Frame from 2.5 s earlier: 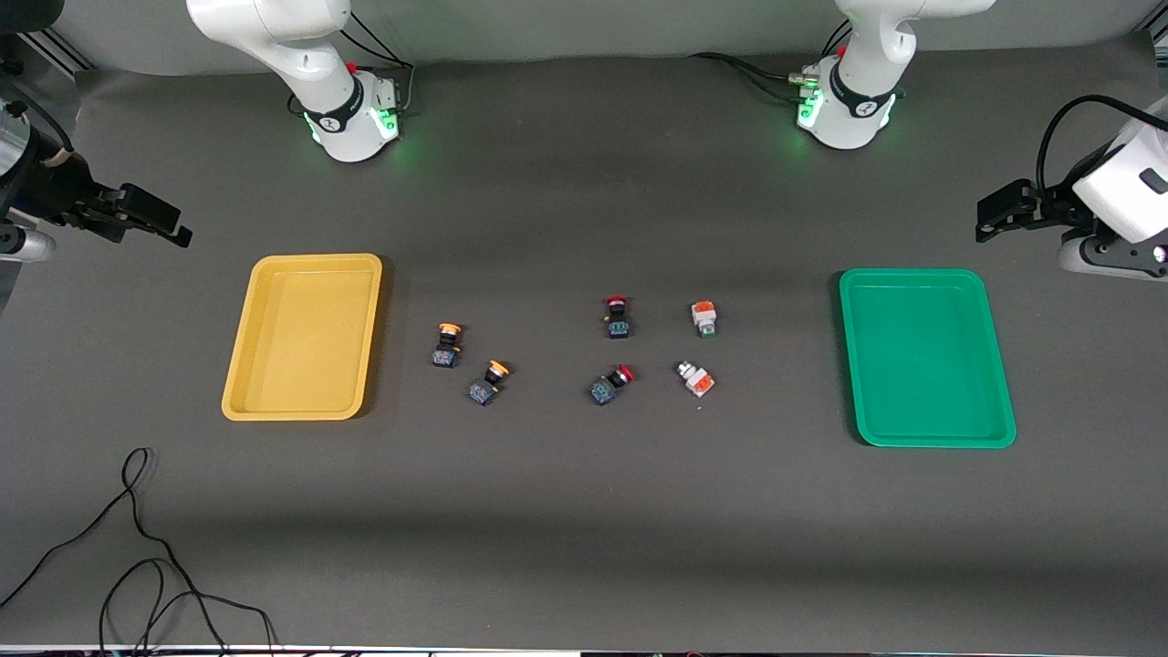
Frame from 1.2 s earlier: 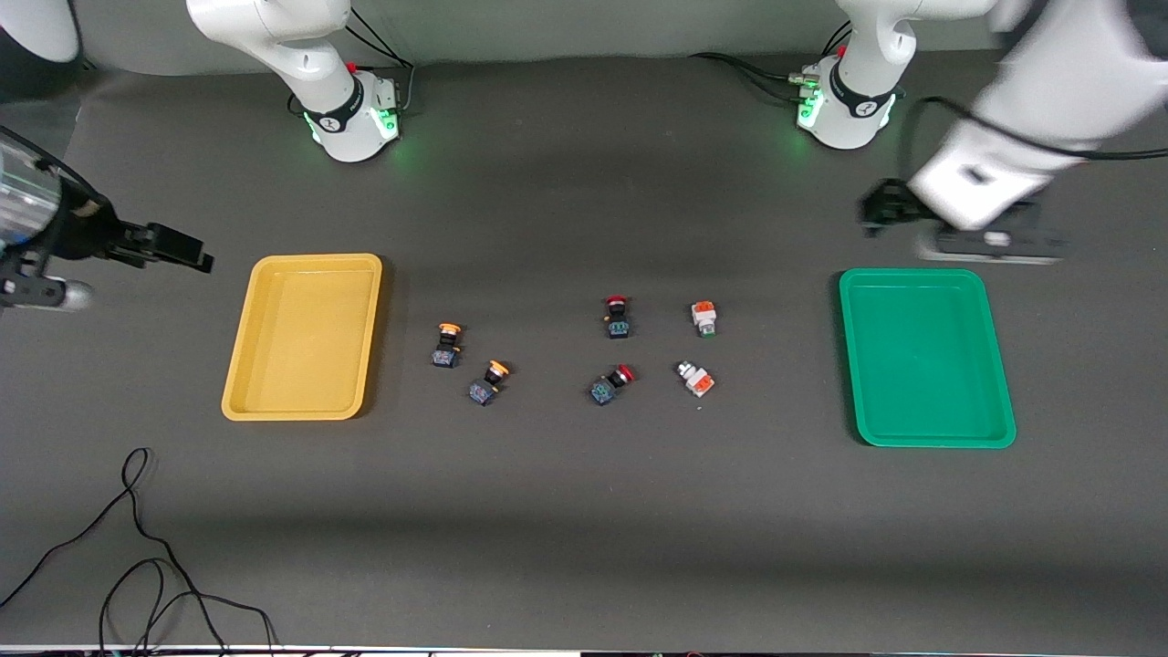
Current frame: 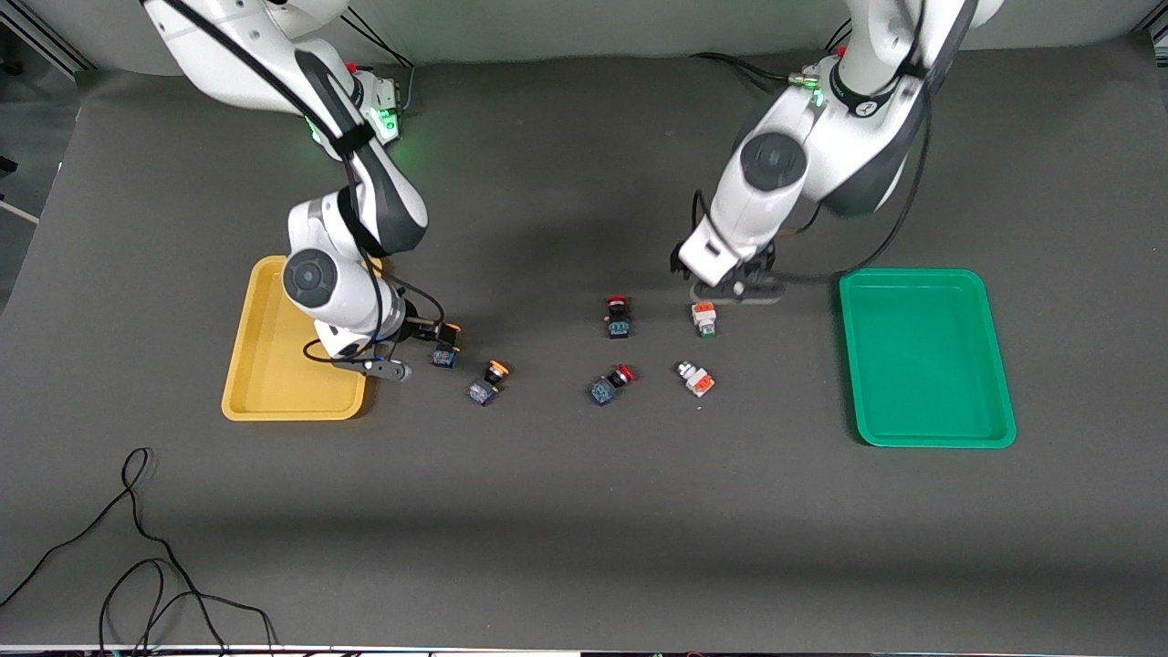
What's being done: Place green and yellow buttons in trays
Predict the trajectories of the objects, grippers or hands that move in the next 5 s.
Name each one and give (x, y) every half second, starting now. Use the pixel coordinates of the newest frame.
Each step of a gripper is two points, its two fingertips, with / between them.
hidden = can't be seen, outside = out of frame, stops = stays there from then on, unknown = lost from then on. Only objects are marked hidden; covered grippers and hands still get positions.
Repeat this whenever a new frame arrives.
yellow-capped black button: (447, 345) (447, 345) (444, 343) (400, 326) (284, 307) (255, 318) (281, 338) (285, 341) hidden hidden (285, 341)
green button with white-orange body: (703, 318) hidden hidden hidden (905, 319) (902, 336) (897, 366) stops
robot's left gripper: (688, 274)/(742, 273) (680, 306)/(726, 305) (690, 312)/(717, 311) (698, 321)/(719, 319) (794, 306)/(820, 303) (931, 331)/(957, 330) (891, 362)/(913, 362) (905, 362)/(958, 363) (923, 365)/(987, 362) (756, 364)/(816, 355) (694, 372)/(740, 343)
robot's right gripper: (401, 331)/(446, 340) (416, 340)/(459, 349) (432, 347)/(456, 354) (401, 332)/(421, 338) (268, 300)/(290, 305) (249, 324)/(270, 326) (269, 339)/(292, 340) (263, 337)/(308, 343) (388, 337)/(432, 356) (465, 375)/(508, 394) (470, 385)/(511, 403)

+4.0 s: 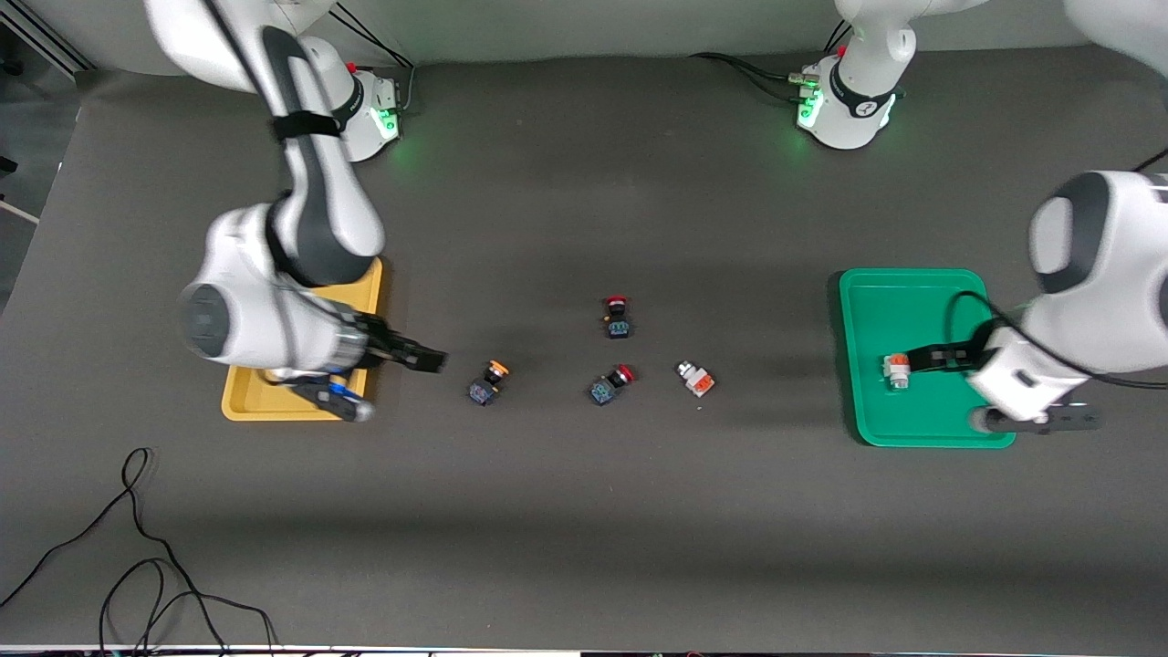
yellow-capped black button: (487, 381) (487, 381) (487, 381) (487, 381) (487, 381) (456, 380) (340, 358) (305, 345) (333, 351) stops
green button with white-orange body: (695, 378) (695, 378) (695, 378) hidden hidden hidden (721, 328) (893, 336) (991, 356) (954, 365) (954, 365)
robot's left gripper: (911, 366)/(974, 363) (744, 363)/(802, 352) (692, 373)/(737, 343) (677, 398)/(715, 368) (679, 392)/(713, 366) (688, 386)/(705, 374) (722, 340)/(746, 333) (893, 335)/(920, 332) (994, 356)/(1019, 356) (943, 362)/(964, 363) (973, 355)/(1030, 357)
robot's right gripper: (400, 340)/(444, 360) (468, 378)/(510, 397) (470, 385)/(511, 403) (472, 387)/(506, 403) (476, 391)/(504, 404) (463, 393)/(482, 401) (327, 370)/(349, 373) (289, 353)/(308, 354) (310, 357)/(343, 358) (250, 362)/(298, 359) (179, 336)/(238, 327)

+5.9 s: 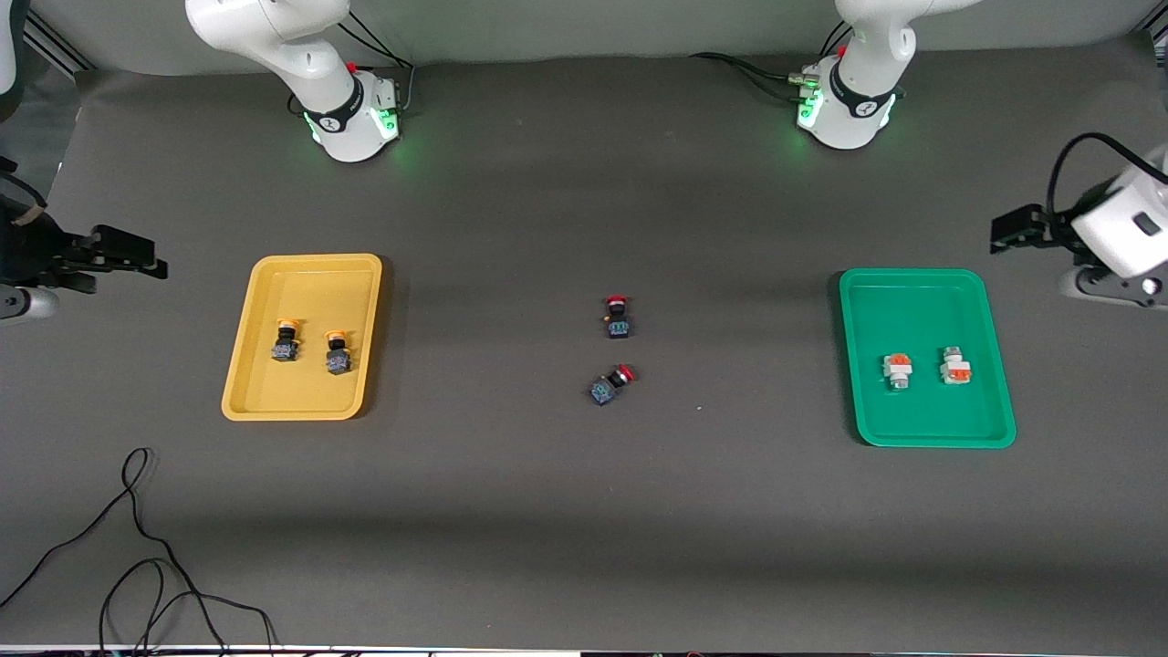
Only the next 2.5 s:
robot's left gripper: (999, 248)/(1075, 257) (980, 226)/(1059, 234) stops
robot's right gripper: (98, 286)/(164, 273) (103, 279)/(171, 279) (126, 286)/(193, 289) (98, 253)/(166, 254) (81, 249)/(147, 252) (46, 245)/(116, 243)

